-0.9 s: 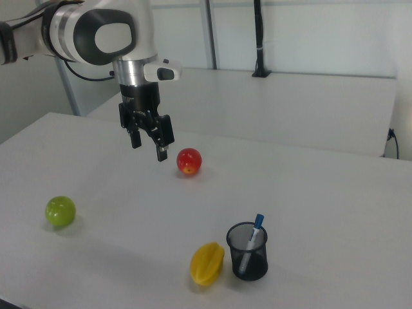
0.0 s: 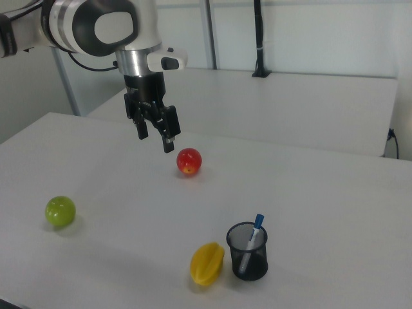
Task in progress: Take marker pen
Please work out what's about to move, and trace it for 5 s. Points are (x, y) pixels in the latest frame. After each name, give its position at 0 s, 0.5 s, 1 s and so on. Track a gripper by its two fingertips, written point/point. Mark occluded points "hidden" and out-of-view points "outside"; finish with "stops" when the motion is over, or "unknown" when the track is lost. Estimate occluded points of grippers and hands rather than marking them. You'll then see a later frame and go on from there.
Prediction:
blue and white marker pen: (251, 244) (251, 244) (251, 244) (251, 244) (251, 244) (251, 244) (251, 244) (251, 239) (251, 232) (239, 220) (202, 198)
gripper: (169, 152)/(146, 139) (171, 148)/(147, 136) (176, 150)/(153, 138) (225, 171)/(199, 155) (265, 202)/(239, 185) (272, 217)/(253, 205) (272, 220)/(258, 211) (269, 221)/(257, 214) (265, 220)/(259, 217) (264, 189)/(258, 187) (234, 153)/(228, 150)

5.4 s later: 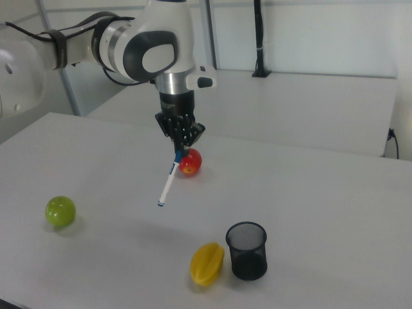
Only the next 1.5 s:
blue and white marker pen: (170, 178) (142, 207) (130, 225) (118, 243)
gripper: (186, 156)/(181, 154) (160, 185)/(155, 183) (133, 220)/(128, 218) (140, 221)/(124, 214)

